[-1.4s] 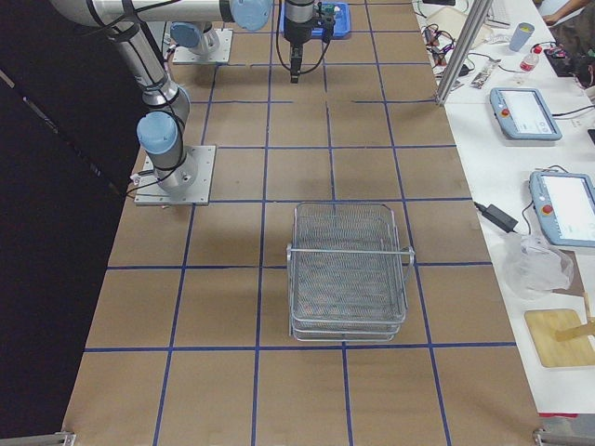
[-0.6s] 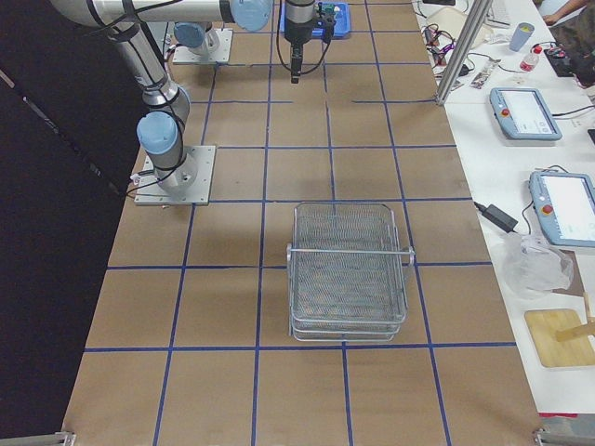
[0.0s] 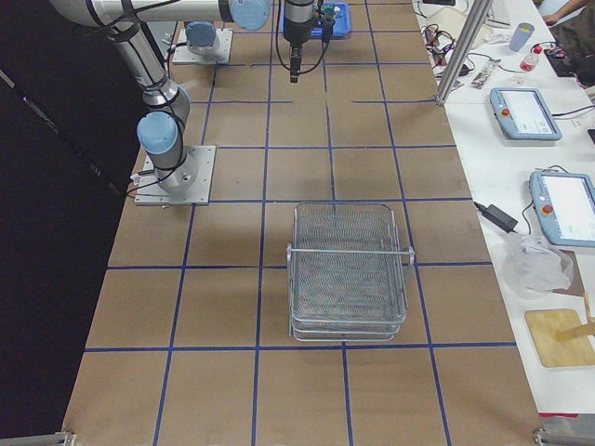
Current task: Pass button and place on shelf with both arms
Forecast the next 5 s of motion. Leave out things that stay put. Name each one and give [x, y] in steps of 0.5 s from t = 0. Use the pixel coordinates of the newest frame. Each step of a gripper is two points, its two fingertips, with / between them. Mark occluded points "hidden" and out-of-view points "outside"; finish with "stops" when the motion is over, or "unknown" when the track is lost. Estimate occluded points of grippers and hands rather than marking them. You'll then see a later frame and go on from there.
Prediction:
black robot gripper: [294, 83]/[294, 78] [294, 83]/[294, 79] [294, 84]/[294, 79] [295, 85]/[295, 80] [295, 86]/[295, 81] [296, 87]/[296, 82] [300, 86]/[299, 80] [305, 84]/[302, 78] [310, 78]/[305, 72] [313, 60]/[310, 54] [316, 49]/[312, 43]

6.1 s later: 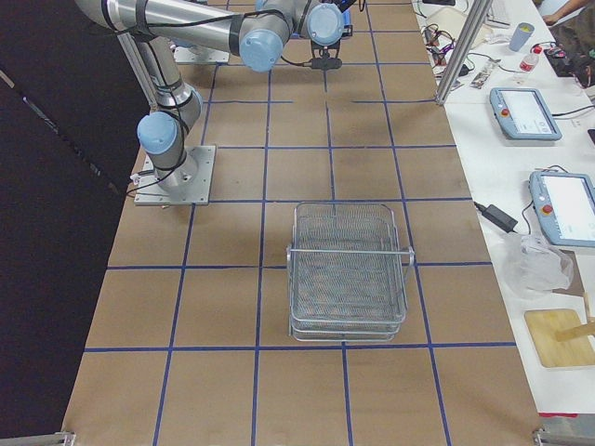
red-capped push button: hidden hidden hidden hidden hidden hidden hidden hidden hidden [315, 123] [324, 154]
black robot gripper: [320, 28]/[316, 23] [319, 26]/[315, 22] [318, 24]/[315, 21] [317, 23]/[314, 20] [315, 22]/[312, 19] [314, 21]/[311, 19] [312, 32]/[309, 30] [310, 49]/[307, 45] [309, 74]/[306, 69] [312, 127]/[310, 121] [323, 158]/[321, 152]

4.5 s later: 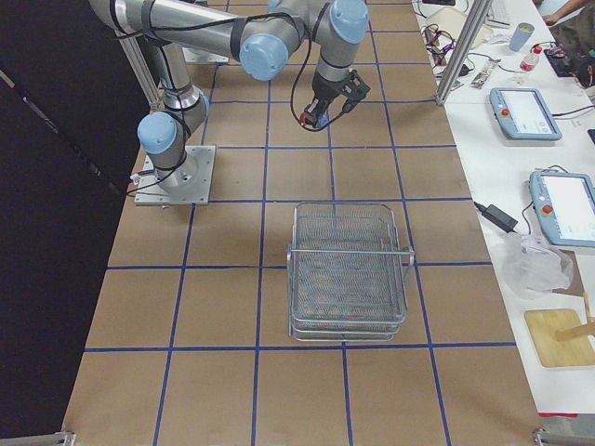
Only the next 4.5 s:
red-capped push button: [314, 120] [323, 151] [332, 182] [341, 214] [339, 218] [337, 221] stops
black robot gripper: [311, 125]/[309, 118] [322, 155]/[320, 149] [332, 186]/[331, 180] [342, 216]/[342, 211] [344, 202]/[344, 196] [344, 185]/[344, 179] [342, 164]/[342, 157] [323, 118]/[323, 112] [308, 98]/[308, 93] [297, 88]/[297, 83]

